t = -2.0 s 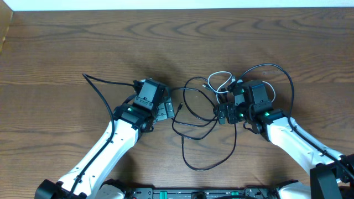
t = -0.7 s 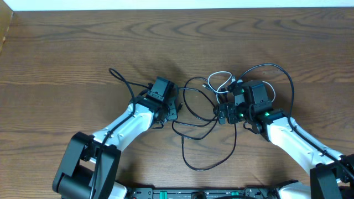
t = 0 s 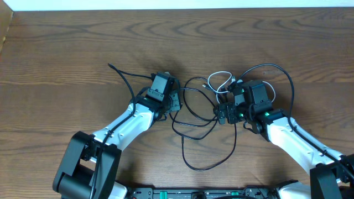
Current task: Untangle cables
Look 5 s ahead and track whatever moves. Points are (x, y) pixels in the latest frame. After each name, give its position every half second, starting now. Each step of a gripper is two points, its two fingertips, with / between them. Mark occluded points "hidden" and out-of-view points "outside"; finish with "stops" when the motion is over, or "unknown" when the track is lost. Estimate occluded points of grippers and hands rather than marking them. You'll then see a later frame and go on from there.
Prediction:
white cable: (239, 90) (239, 90) (239, 90) (239, 90) (239, 90) (239, 90) (239, 90) (239, 90) (239, 90) (250, 86) (264, 82)
thick black cable: (209, 122) (209, 122) (209, 122) (209, 122) (209, 122) (209, 122) (209, 122) (209, 122) (209, 122) (214, 125) (221, 129)
thin black cable: (195, 112) (195, 112) (195, 112) (195, 112) (195, 112) (195, 112) (195, 112) (195, 112) (195, 112) (203, 112) (213, 113)
robot's left gripper: (177, 96)/(178, 96) (176, 96)/(179, 96) (170, 101)/(175, 101) (171, 96)/(176, 96) (177, 83)/(179, 83) (178, 80)/(179, 81) stops
robot's right gripper: (214, 110)/(237, 104) (214, 110)/(237, 104) (214, 110)/(237, 104) (214, 110)/(237, 104) (214, 110)/(237, 104) (213, 110)/(235, 104) (220, 91)/(242, 89) (245, 92)/(249, 93) (243, 98)/(243, 98) (250, 74)/(250, 74) (271, 61)/(271, 61)

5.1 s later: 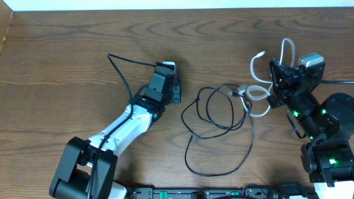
white cable: (267, 81) (262, 98) (264, 103) (263, 102) (259, 101) (260, 101) (261, 102) (262, 101) (260, 97) (271, 97) (265, 103)
robot's right gripper: (272, 61)/(272, 61) (285, 77)/(285, 77) (300, 90)/(301, 91) (280, 95)/(295, 100) (260, 108)/(261, 109) (256, 109)/(260, 113) (252, 107)/(258, 112) (254, 105)/(258, 108) (257, 81)/(257, 81) (280, 82)/(280, 82) (285, 103)/(287, 104)

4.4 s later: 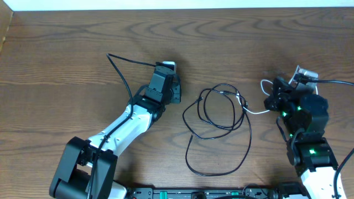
white cable: (272, 96) (264, 103) (265, 105) (265, 105) (265, 106) (265, 106) (265, 105) (265, 104) stops
robot's right gripper: (275, 78)/(275, 78) (283, 97)/(283, 97) (270, 108)/(291, 124) (276, 85)/(301, 100) (263, 109)/(267, 113) (257, 116)/(260, 123) (256, 114)/(261, 124) (255, 111)/(258, 118) stops

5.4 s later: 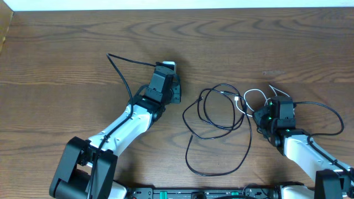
white cable: (264, 102) (264, 102) (264, 102) (264, 102) (264, 102) (264, 104) (269, 102) (283, 103) (288, 103) stops
robot's right gripper: (257, 113)/(258, 116) (257, 113)/(258, 116) (257, 113)/(258, 116) (257, 113)/(258, 116) (257, 113)/(258, 116) (257, 114)/(257, 114) (267, 110)/(267, 110) (302, 91)/(302, 91) (288, 98)/(312, 112) (274, 91)/(298, 104) (273, 102)/(273, 102)

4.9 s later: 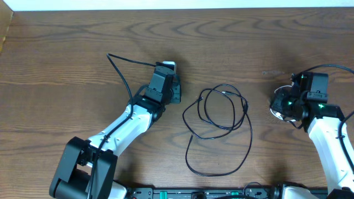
thick black cable: (221, 128) (221, 128) (220, 127) (219, 126) (219, 126) (219, 127) (218, 127) (213, 122) (195, 112) (181, 112) (207, 78)
thin black cable: (215, 113) (215, 113) (215, 113) (216, 113) (216, 113) (216, 113) (216, 113) (213, 111) (207, 101) (198, 98) (203, 98)
robot's left gripper: (178, 80)/(179, 80) (178, 80)/(179, 80) (177, 81)/(179, 81) (176, 80)/(180, 81) (176, 80)/(180, 81) (176, 80)/(180, 81) (188, 86)/(194, 87) (182, 83)/(190, 85) (163, 81)/(174, 81) (163, 81)/(175, 80) (164, 81)/(177, 80)
robot's right gripper: (274, 100)/(274, 100) (247, 117)/(256, 120) (246, 121)/(251, 122) (249, 122)/(249, 122) (248, 122)/(248, 122) (247, 122)/(247, 122) (245, 122)/(245, 122) (237, 108)/(237, 108) (203, 92)/(203, 92) (194, 91)/(194, 91) (227, 56)/(227, 56)

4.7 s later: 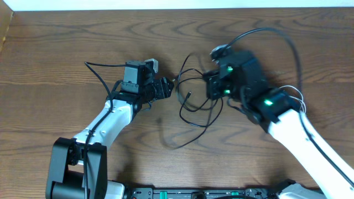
thick black cable: (189, 101) (220, 62) (256, 67) (288, 75) (304, 94) (303, 110) (303, 114) stops
robot's left gripper: (164, 81)/(176, 80) (164, 81)/(177, 80) (164, 81)/(177, 80) (164, 81)/(177, 80) (164, 81)/(177, 80) (164, 81)/(177, 80) (164, 81)/(177, 80) (164, 81)/(177, 80) (164, 84)/(177, 83) (174, 114)/(175, 113) (189, 120)/(190, 120)
robot's right gripper: (205, 74)/(205, 74) (241, 48)/(241, 48) (280, 47)/(280, 47) (330, 33)/(330, 33) (344, 68)/(344, 68) (316, 65)/(343, 74) (294, 79)/(294, 79) (257, 98)/(264, 100) (245, 105)/(256, 107) (233, 102)/(254, 105) (232, 101)/(244, 103)

